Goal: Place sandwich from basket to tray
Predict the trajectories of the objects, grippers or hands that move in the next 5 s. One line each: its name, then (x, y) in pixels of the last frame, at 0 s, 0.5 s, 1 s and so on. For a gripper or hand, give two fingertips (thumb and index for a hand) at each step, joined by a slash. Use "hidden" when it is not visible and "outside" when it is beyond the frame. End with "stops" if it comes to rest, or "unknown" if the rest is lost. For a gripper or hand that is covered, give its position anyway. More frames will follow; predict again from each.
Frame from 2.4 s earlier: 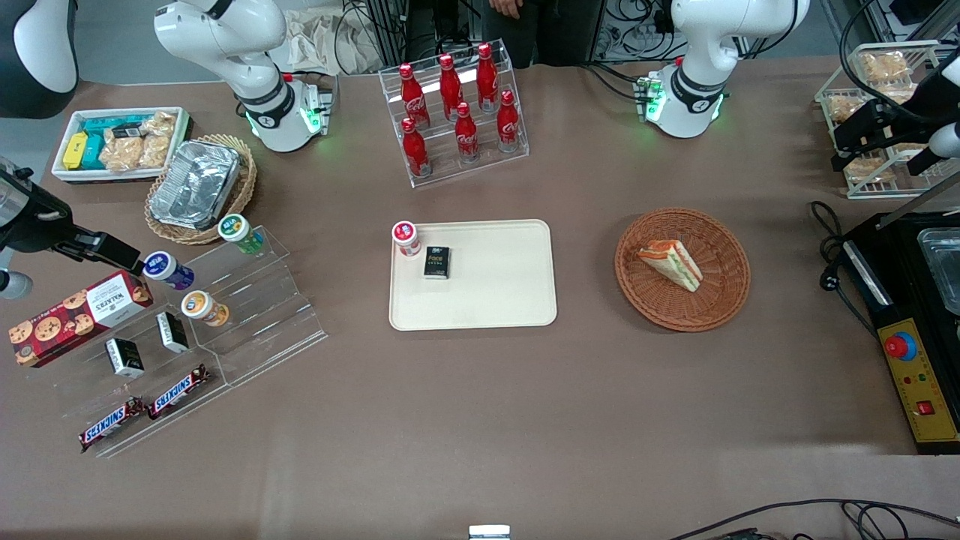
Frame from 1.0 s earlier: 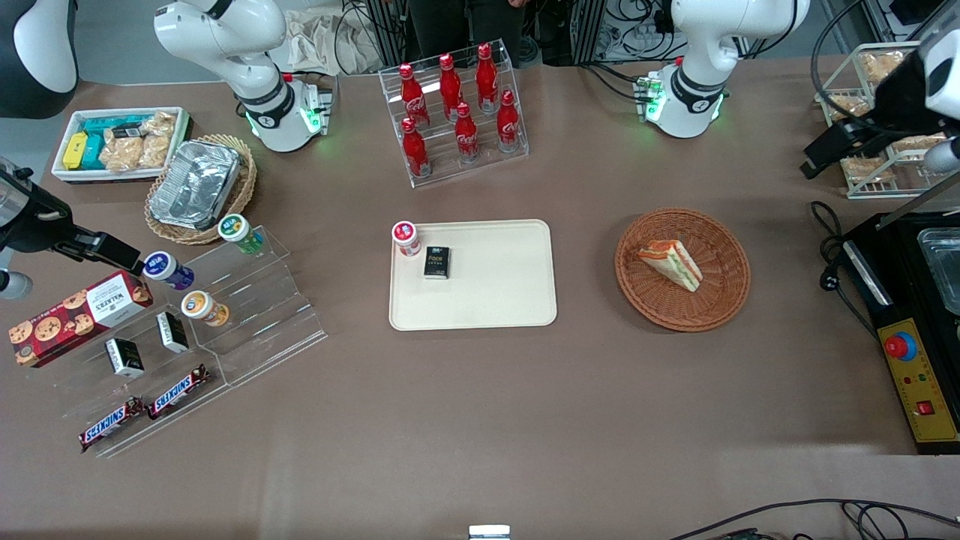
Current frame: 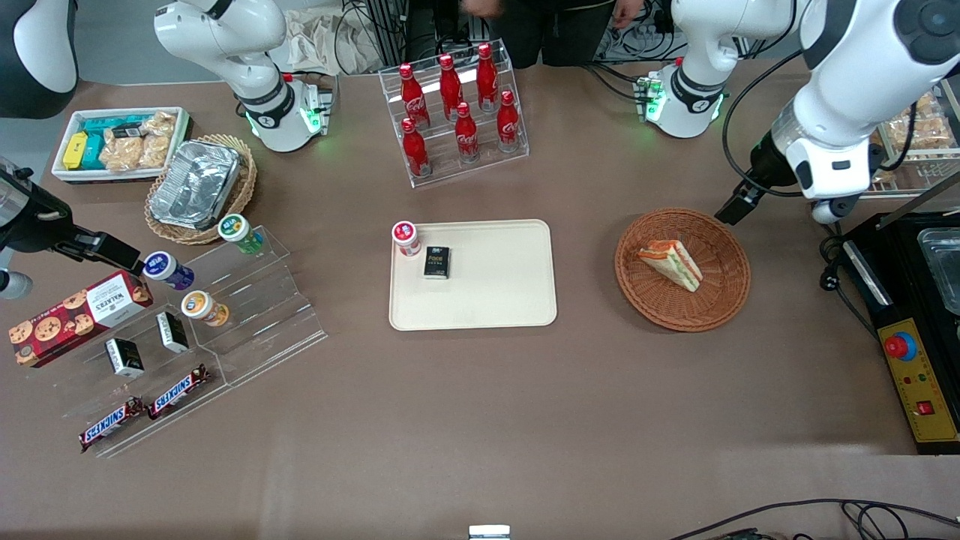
human hand on the left: (497, 10)/(489, 18) outside (420, 30)/(415, 44) (413, 36)/(407, 50) (431, 29)/(426, 42) (443, 24)/(436, 38) (443, 25)/(435, 38) (444, 25)/(434, 39) (441, 27)/(434, 40) (451, 27)/(444, 40) outside
human hand on the right: (615, 18)/(619, 29) (611, 27)/(614, 39) (543, 21)/(549, 30) (523, 9)/(530, 17) (522, 11)/(528, 20) (520, 16)/(526, 25) (519, 19)/(526, 29) (518, 23)/(525, 33) (532, 19)/(538, 29) (573, 15)/(578, 25) (574, 21)/(582, 32)
gripper: (723, 220)/(750, 181) (693, 257)/(712, 221) (669, 283)/(687, 249) (662, 286)/(679, 254) (663, 287)/(680, 255) (676, 283)/(695, 248) (688, 262)/(708, 225) (678, 265)/(697, 232) (666, 279)/(684, 248) (664, 280)/(676, 257) (672, 275)/(679, 265)

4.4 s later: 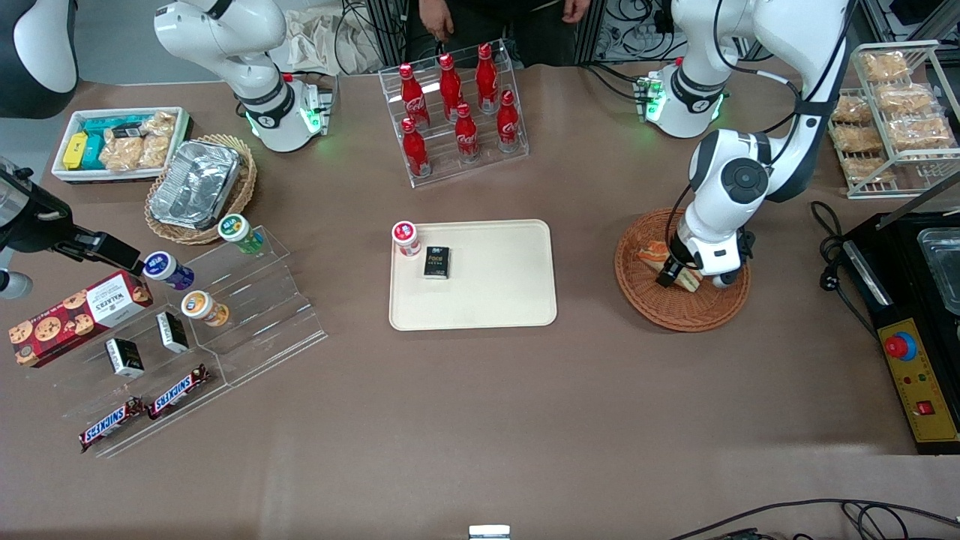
wrapped triangular sandwich: (672, 264) (674, 271) (696, 257) (675, 246) (611, 240) (554, 234) (536, 257) (534, 262) stops
human hand on the left: (451, 27)/(444, 40) outside outside (402, 42)/(391, 54) (312, 45)/(302, 56) (165, 49)/(155, 58) outside outside outside outside outside
human hand on the right: (566, 13)/(570, 23) (595, 21)/(602, 32) (512, 23)/(519, 33) outside outside outside outside outside outside outside outside
gripper: (663, 282)/(679, 253) (668, 278)/(675, 266) (694, 255)/(700, 249) (667, 237)/(676, 233) (572, 215)/(583, 215) (538, 213)/(548, 213) (527, 239)/(536, 239) (526, 249)/(534, 250) (518, 255)/(543, 258) (536, 263)/(583, 267) (665, 235)/(726, 232)

